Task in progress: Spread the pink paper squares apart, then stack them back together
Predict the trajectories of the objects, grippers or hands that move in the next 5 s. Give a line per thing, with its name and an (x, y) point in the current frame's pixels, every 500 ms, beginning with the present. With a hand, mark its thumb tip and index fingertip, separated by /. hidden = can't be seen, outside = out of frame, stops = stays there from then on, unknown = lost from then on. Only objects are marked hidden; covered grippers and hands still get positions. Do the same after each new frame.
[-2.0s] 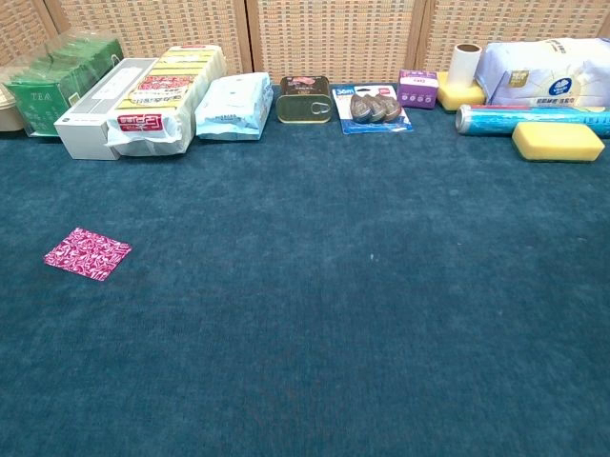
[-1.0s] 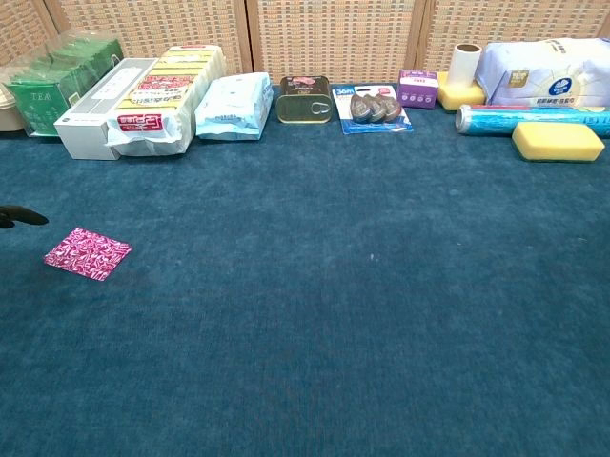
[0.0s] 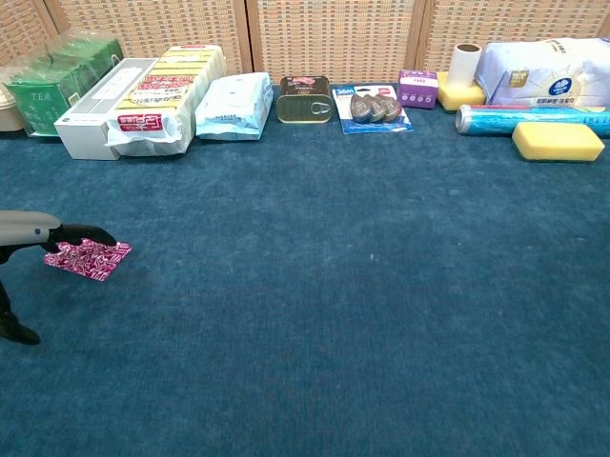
pink patterned paper square: (88, 253) (101, 250) (116, 246) (116, 246) (116, 246) (116, 246) (130, 246) (162, 248) (166, 249) (174, 249) (197, 257)
pink patterned paper square: (88, 253) (92, 253) (94, 252) (94, 252) (94, 252) (94, 252) (105, 251) (131, 251) (131, 251) (131, 251) (139, 257)
silver and black robot hand: (38, 341)/(114, 243) (69, 337)/(141, 243) (100, 320)/(168, 228) (97, 311)/(167, 217) (50, 318)/(127, 221) (35, 329)/(112, 232) (58, 337)/(133, 243) (95, 336)/(169, 243) (103, 329)/(176, 235) (104, 337)/(176, 246) (120, 350)/(196, 256)

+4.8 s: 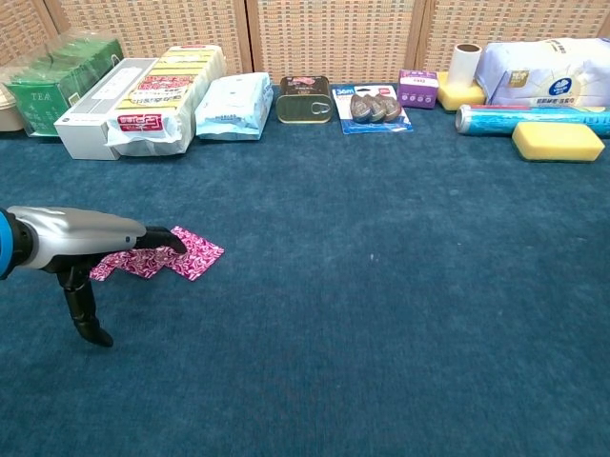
pink patterned paper square: (185, 253) (216, 263) (232, 271) (241, 275) stops
pink patterned paper square: (135, 253) (145, 262) (148, 264) (150, 266) (150, 266) (152, 259) (156, 250) (160, 244) stops
silver and black robot hand: (111, 344)/(185, 251) (134, 360)/(213, 263) (157, 365)/(237, 265) (152, 356)/(234, 251) (99, 382)/(190, 273) (110, 359)/(189, 259) (127, 335)/(196, 242) (147, 320)/(211, 232) (156, 310)/(220, 221) (123, 300)/(191, 206) (67, 267)/(118, 197)

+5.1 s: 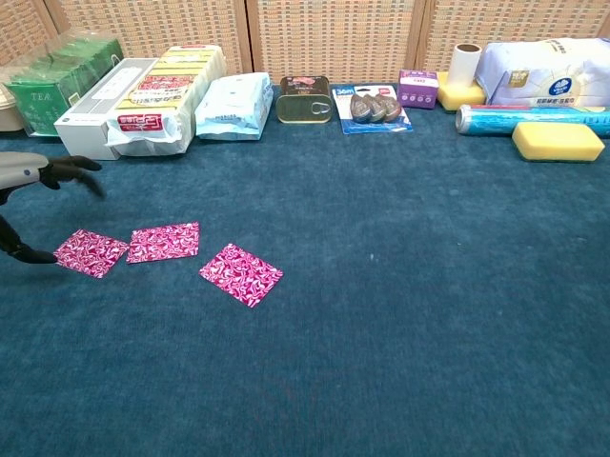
pink patterned paper square: (89, 253) (89, 253) (89, 253) (89, 253) (89, 253) (89, 253) (86, 255) (77, 241) (110, 228) (195, 249) (236, 266)
silver and black robot hand: (55, 259)/(102, 196) (61, 265)/(101, 214) (66, 270)/(103, 224) (70, 273)/(107, 227) (72, 273)/(108, 229) (72, 275)/(108, 231) (72, 274)/(102, 236) (62, 260)/(92, 223) (93, 246)/(124, 208) (178, 269)/(210, 231) (219, 284)/(251, 248)

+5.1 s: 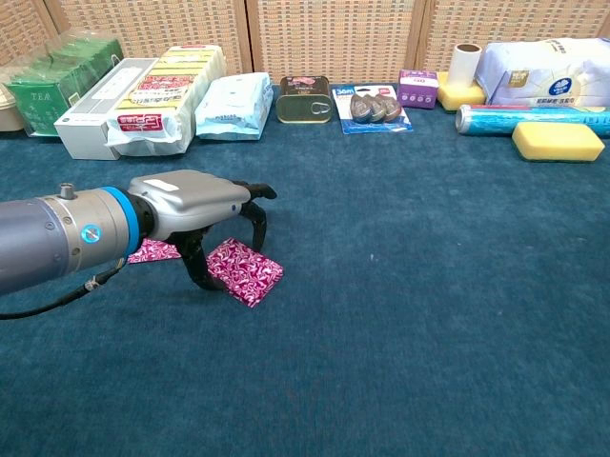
silver and black robot hand: (224, 287)/(256, 250) (229, 288)/(259, 253) (229, 290)/(258, 254) (230, 284)/(258, 243) (199, 263)/(230, 209) (153, 248)/(183, 180) (144, 259)/(175, 182) (139, 267)/(168, 191) (141, 266)/(165, 208) (143, 267)/(166, 217) (145, 266)/(166, 222)

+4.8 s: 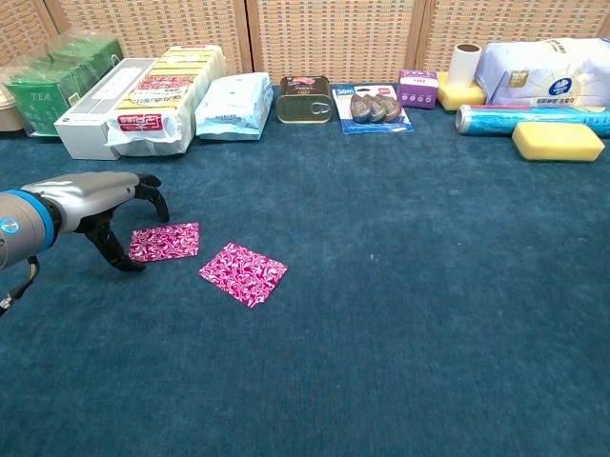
pink patterned paper square: (163, 242) (167, 243) (173, 240) (193, 241) (223, 251) (234, 262) (237, 265) (241, 267) stops
silver and black robot hand: (144, 267)/(166, 221) (146, 266)/(165, 225) (150, 261)/(172, 222) (166, 259)/(195, 221) (192, 266)/(230, 229) (200, 276)/(243, 242) (204, 278)/(246, 245) (208, 279)/(250, 246) (211, 278)/(261, 238) (208, 279)/(260, 229) (204, 284)/(254, 230)

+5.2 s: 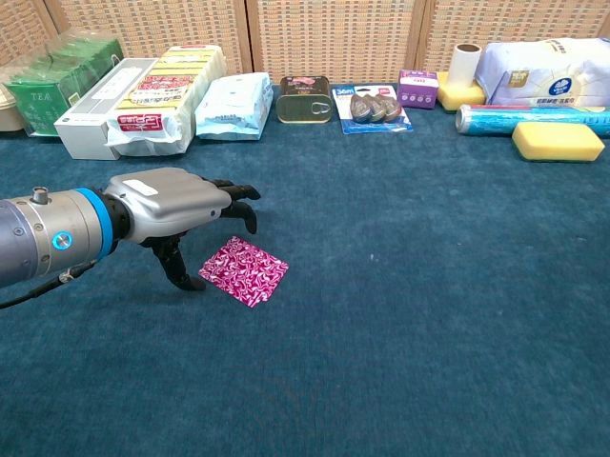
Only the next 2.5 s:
silver and black robot hand: (203, 288)/(254, 232) (208, 288)/(256, 232) (209, 289)/(254, 237) (211, 288)/(249, 247) (183, 273)/(229, 215) (114, 235)/(176, 133)

